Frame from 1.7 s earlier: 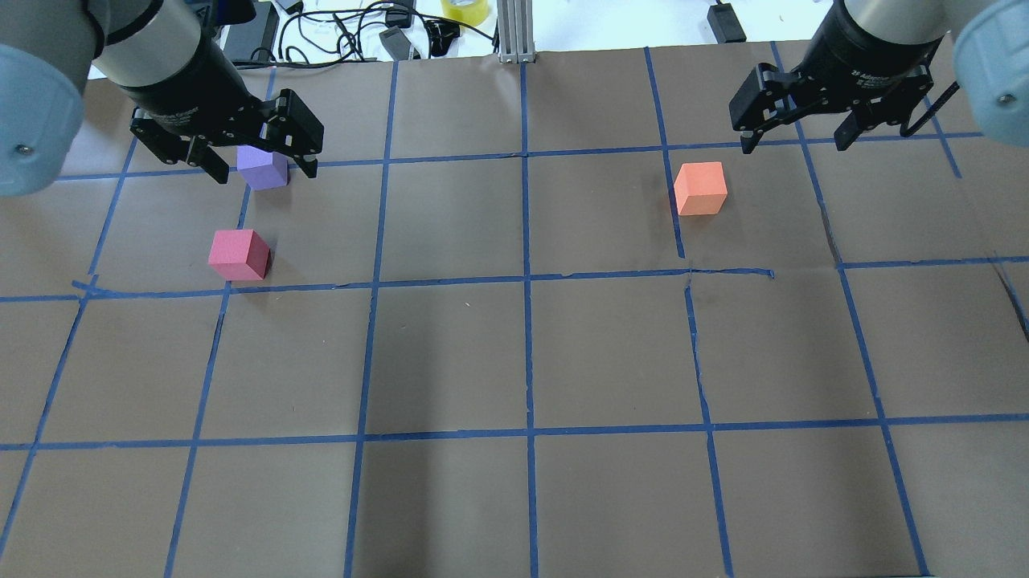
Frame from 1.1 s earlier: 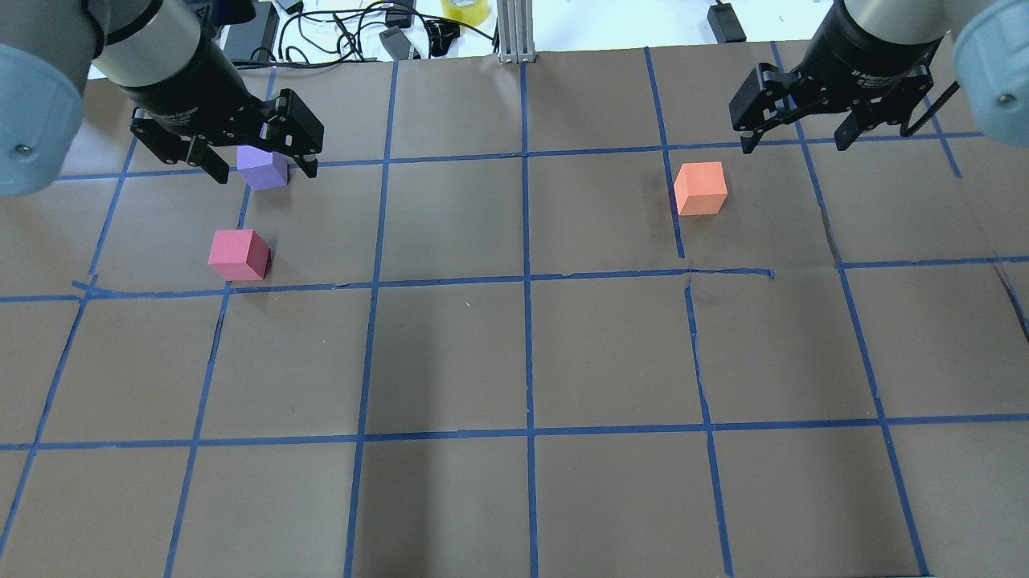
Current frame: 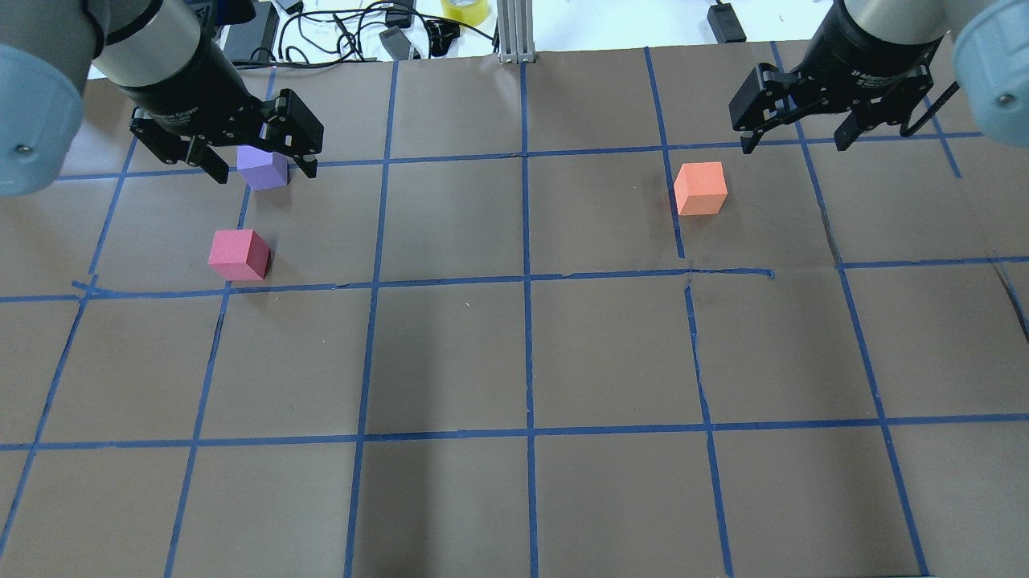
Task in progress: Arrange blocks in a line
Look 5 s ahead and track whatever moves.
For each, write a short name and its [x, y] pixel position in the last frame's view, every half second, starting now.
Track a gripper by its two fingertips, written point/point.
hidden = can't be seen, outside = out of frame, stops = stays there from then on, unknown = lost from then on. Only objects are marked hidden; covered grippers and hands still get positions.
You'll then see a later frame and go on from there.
robot's right gripper: [749, 144]/[835, 142] [749, 144]/[835, 142] [749, 144]/[835, 142] [749, 144]/[835, 142] [749, 144]/[835, 142] [749, 144]/[835, 142] [753, 132]/[839, 131] [731, 93]/[804, 92] [702, 124]/[762, 123] [686, 161]/[741, 161] [677, 178]/[730, 179]

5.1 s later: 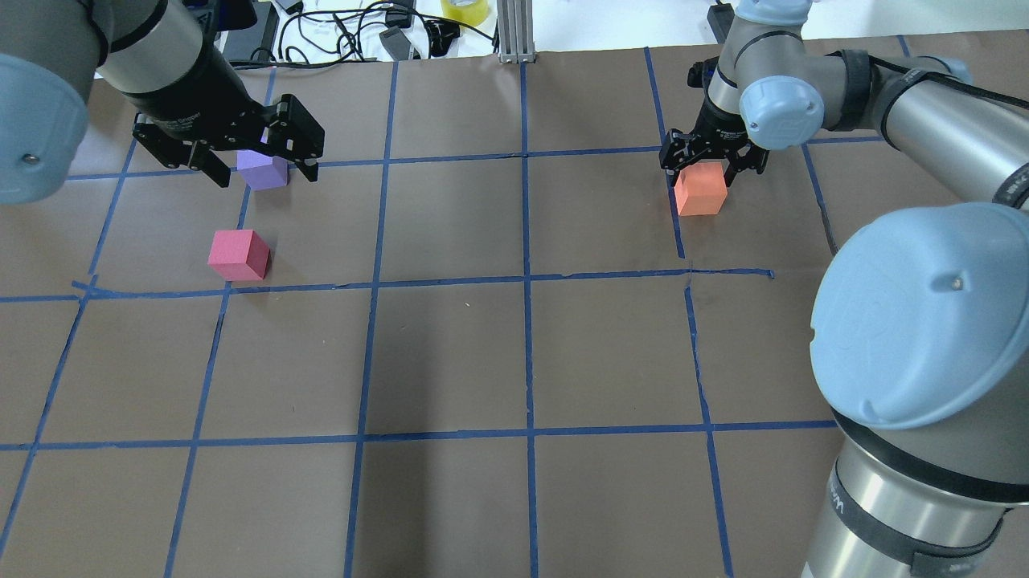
orange block: [701, 188] [698, 186] [678, 175] [585, 169] [521, 177] [499, 187] [499, 191] stops
robot's left gripper: [236, 180]/[316, 174] [236, 180]/[316, 174] [236, 181]/[316, 174] [233, 180]/[313, 173] [223, 178]/[303, 172] [214, 177]/[293, 172] [214, 178]/[293, 172] [215, 181]/[295, 176] [215, 182]/[295, 176] [215, 180]/[294, 175] [219, 172]/[298, 165]
robot's right gripper: [676, 178]/[729, 179] [685, 179]/[719, 179] [660, 166]/[693, 165] [573, 161]/[605, 159] [500, 167]/[532, 168] [486, 178]/[518, 180] [488, 180]/[520, 181] [489, 183]/[522, 184] [482, 181]/[532, 182] [507, 145]/[566, 145] [589, 100]/[662, 97]

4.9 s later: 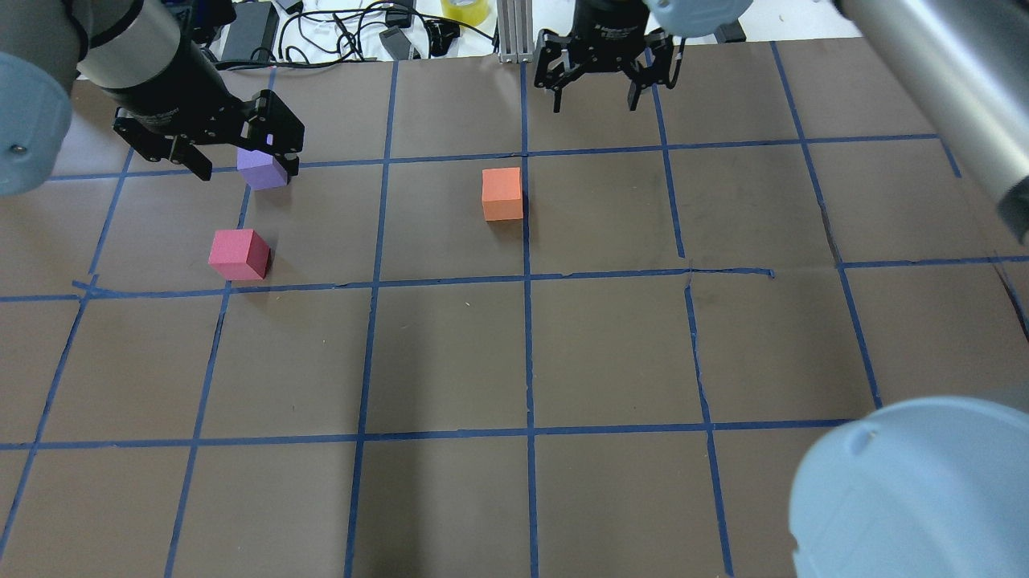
orange block: [503, 194] [503, 194] [503, 194] [503, 194] [503, 194] [503, 194] [503, 194] [478, 184] [387, 163] [290, 163] [244, 178]
robot's left gripper: [217, 175]/[296, 169] [265, 153]/[340, 145] [370, 155]/[435, 146] [440, 157]/[498, 148] [468, 168]/[521, 158] [479, 178]/[530, 169] [481, 187]/[525, 183] [465, 176]/[497, 174] [378, 152]/[410, 150] [279, 155]/[311, 155] [237, 170]/[269, 171]
robot's right gripper: [560, 108]/[628, 107] [653, 119]/[729, 113] [720, 148]/[802, 141] [728, 137]/[813, 131] stops

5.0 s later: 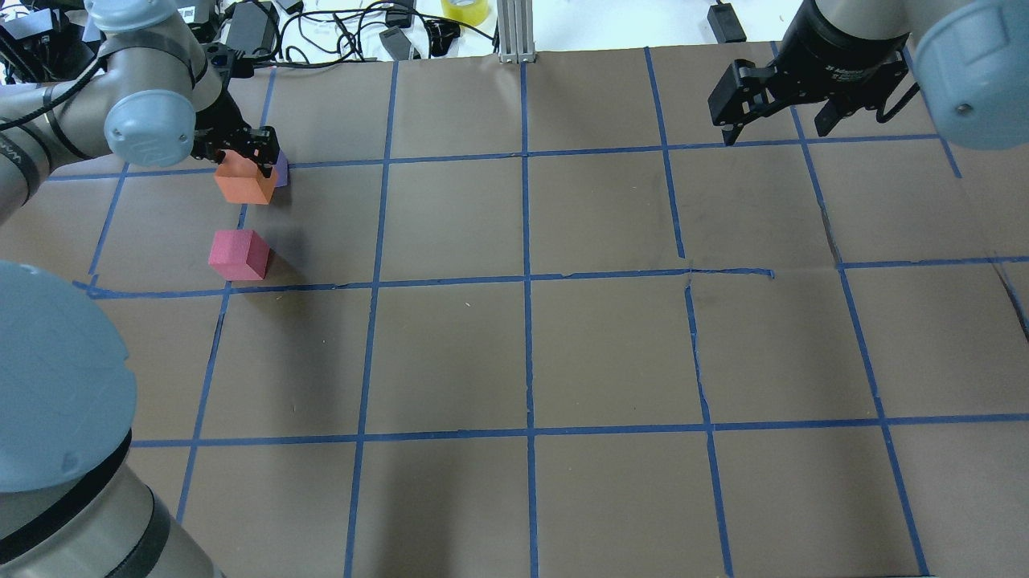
orange block: [244, 178] [233, 189] [244, 193] [244, 194] [246, 197] [244, 194] [248, 199] stops
robot's left gripper: [238, 169]/[270, 171] [226, 182]/[257, 182] [236, 186]/[267, 186] [237, 187]/[267, 188] [238, 189]/[268, 190] [236, 187]/[266, 188] [239, 194]/[269, 194] [242, 198]/[272, 197] [242, 198]/[273, 197] [219, 181]/[270, 180] [202, 172]/[258, 171]

